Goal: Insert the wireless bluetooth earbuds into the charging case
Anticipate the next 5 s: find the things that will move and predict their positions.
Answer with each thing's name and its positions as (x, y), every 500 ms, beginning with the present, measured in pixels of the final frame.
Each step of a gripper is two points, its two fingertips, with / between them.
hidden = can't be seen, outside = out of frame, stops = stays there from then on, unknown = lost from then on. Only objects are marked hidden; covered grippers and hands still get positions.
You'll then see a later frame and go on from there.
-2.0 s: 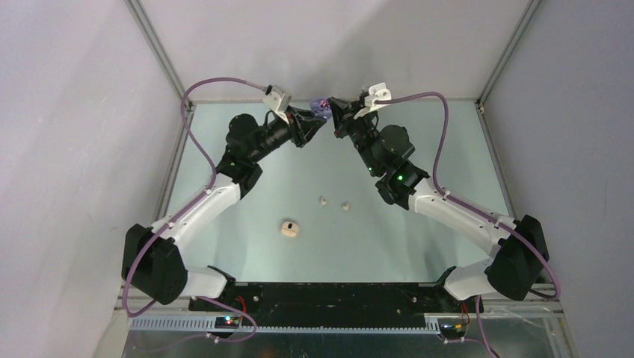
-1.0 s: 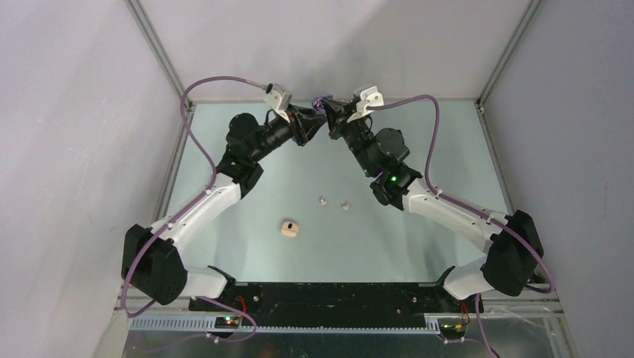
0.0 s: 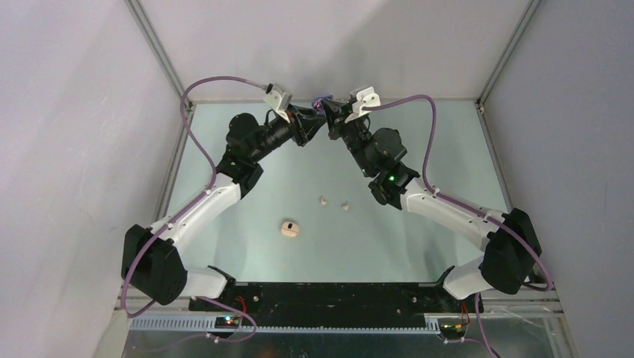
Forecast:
purple charging case: (322, 105) (322, 105) (321, 104) (318, 115) (314, 143) (313, 154) (312, 150) (320, 168) (318, 168) (318, 168) hidden
robot's left gripper: (322, 112)/(327, 116) (322, 112)/(327, 116) (321, 111)/(326, 114) (315, 114)/(320, 119) (309, 155)/(310, 161) (306, 158)/(308, 164) (309, 149)/(312, 153) (319, 172)/(323, 172) (312, 171)/(330, 171) (268, 148)/(292, 150) (232, 208)/(257, 200)
robot's right gripper: (323, 100)/(323, 100) (322, 102)/(322, 102) (319, 104)/(321, 103) (340, 107)/(350, 99) (333, 150)/(338, 128) (314, 170)/(313, 148) (333, 165)/(341, 142) (372, 179)/(386, 164) (372, 179)/(387, 165) (351, 182)/(362, 166) (314, 201)/(315, 182)

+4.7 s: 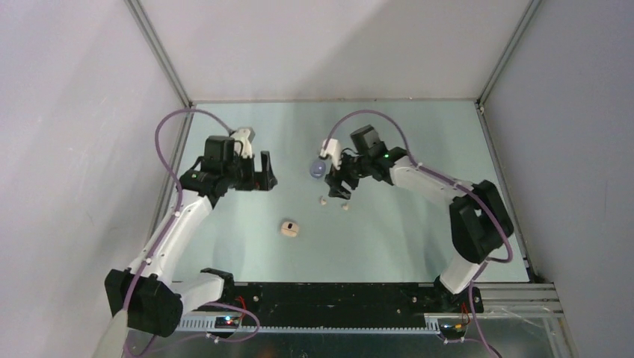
beige charging case: (289, 228) (289, 228) (287, 229) (284, 229) hidden hidden hidden hidden (377, 182) (378, 185) (378, 190)
robot's left gripper: (250, 180)/(275, 180) (230, 221)/(253, 208) (221, 218)/(240, 201) (220, 216)/(237, 198) (220, 217)/(238, 199) (222, 215)/(238, 197) (223, 214)/(239, 196) (224, 212)/(238, 195) (240, 177)/(256, 164) (245, 159)/(262, 149) (246, 155)/(264, 145)
robot's right gripper: (329, 195)/(334, 176) (309, 205)/(307, 186) (301, 225)/(292, 206) (288, 237)/(278, 218) (280, 237)/(269, 218) (285, 233)/(279, 214) (282, 234)/(277, 216) (283, 231)/(281, 217) (332, 184)/(344, 176) (372, 184)/(387, 187) (374, 175)/(395, 180)

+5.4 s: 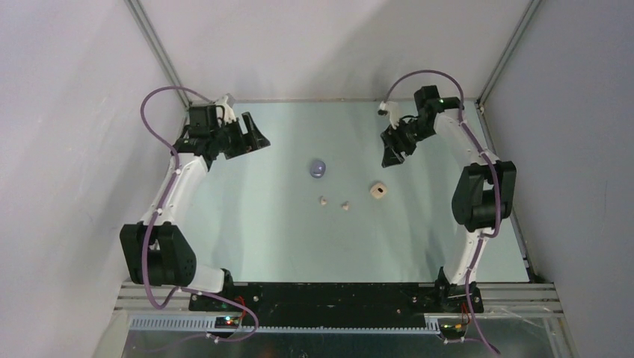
beige charging case: (378, 190) (378, 190) (377, 191) (377, 191) (376, 191) hidden (313, 113) (310, 110) (309, 110) (308, 109) (308, 116)
robot's left gripper: (250, 149)/(269, 143) (251, 148)/(270, 143) (249, 147)/(268, 145) (249, 149)/(268, 147) (251, 148)/(269, 145) (284, 128)/(302, 133) (302, 119)/(317, 130) (306, 120)/(318, 132) (304, 112)/(314, 121) (305, 110)/(313, 117) (309, 115)/(311, 117)
robot's right gripper: (382, 166)/(389, 155) (385, 196)/(375, 180) (384, 201)/(371, 188) (386, 199)/(374, 186) (382, 196)/(376, 186) (344, 131)/(347, 115) (313, 123)/(318, 106) (309, 118)/(314, 102) (307, 122)/(312, 106) (305, 119)/(311, 103) (307, 132)/(315, 106)

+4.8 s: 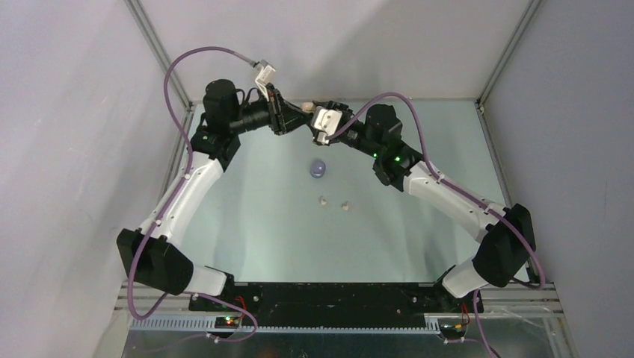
beige charging case: (308, 109) (307, 132) (307, 136) (306, 136) (305, 136) (305, 137) (305, 137) (307, 135) (307, 130) stops
robot's left gripper: (309, 113)/(312, 116) (306, 134)/(308, 138) (308, 137)/(309, 143) (308, 138)/(309, 143) (307, 135)/(309, 142) (307, 138)/(310, 147) (308, 140)/(309, 145) (311, 139)/(312, 142) (311, 134)/(312, 137) stops
robot's right gripper: (305, 121)/(312, 103) (328, 117)/(331, 94) (314, 149)/(312, 132) (308, 142)/(308, 135) (308, 141)/(308, 134) (310, 141)/(310, 134) (310, 142)/(310, 135) (311, 139)/(312, 128) (311, 133)/(314, 122) (315, 118)/(319, 106) (332, 116)/(337, 104)

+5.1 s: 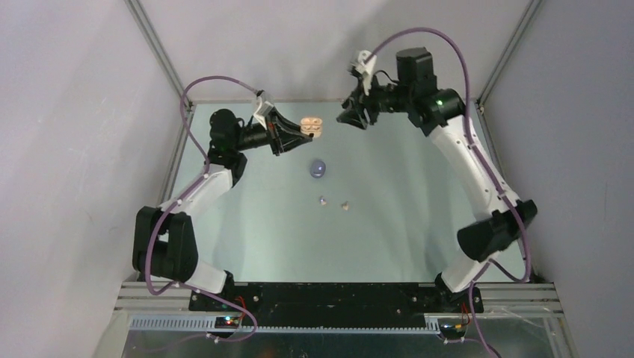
beige charging case: (311, 127) (293, 118) (284, 127) (281, 129) (280, 128) (280, 128) (280, 128) (280, 129) stops
beige earbud: (345, 206) (345, 206) (345, 206) (345, 206) (345, 206) hidden (355, 197) (355, 197) (356, 198) stops
robot's left gripper: (310, 134)/(311, 136) (295, 125)/(296, 127) (284, 136)/(285, 137) (281, 138)/(283, 139) (282, 136)/(283, 138) (281, 136)/(283, 137) (281, 136)/(283, 138) (281, 138)/(283, 139) stops
robot's right gripper: (337, 119)/(341, 107) (346, 186)/(346, 182) (338, 196)/(337, 192) (342, 201)/(341, 194) (341, 205)/(342, 197) (346, 207)/(348, 200) (368, 190)/(371, 183) (357, 186)/(364, 183) (353, 194)/(358, 193) (353, 196)/(357, 195) (346, 196)/(346, 195)

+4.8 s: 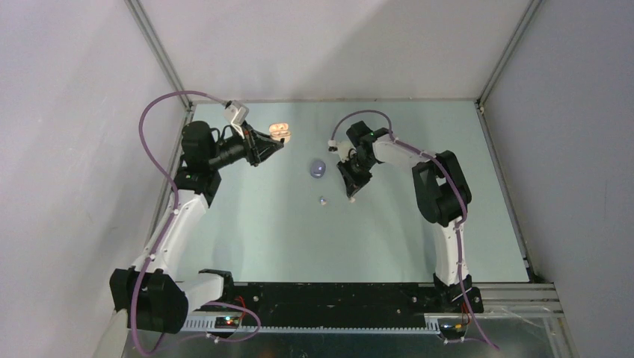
beige charging case: (279, 133) (279, 134) (279, 135) (280, 134) (280, 136) (280, 137) (280, 137) (280, 137) (288, 135) (304, 131) (321, 132)
beige earbud: (352, 199) (361, 210) (365, 217) (365, 217) (365, 217) (365, 217) (365, 217) (365, 217) hidden hidden hidden
robot's left gripper: (280, 141)/(282, 142) (280, 144)/(282, 145) (280, 144)/(282, 145) (281, 141)/(282, 142) (280, 144)/(282, 146) (280, 146)/(282, 147) (280, 146)/(282, 147) (280, 146)/(282, 147) (281, 143)/(282, 145) (305, 143)/(307, 144) (321, 138)/(323, 141)
robot's right gripper: (349, 196)/(349, 195) (364, 213)/(364, 213) (358, 212)/(356, 206) (372, 208)/(372, 200) (366, 211)/(364, 201) (370, 220)/(365, 211) (369, 220)/(365, 212) (367, 220)/(364, 214) (366, 215)/(365, 213) (359, 149)/(360, 146) (337, 117)/(339, 114)

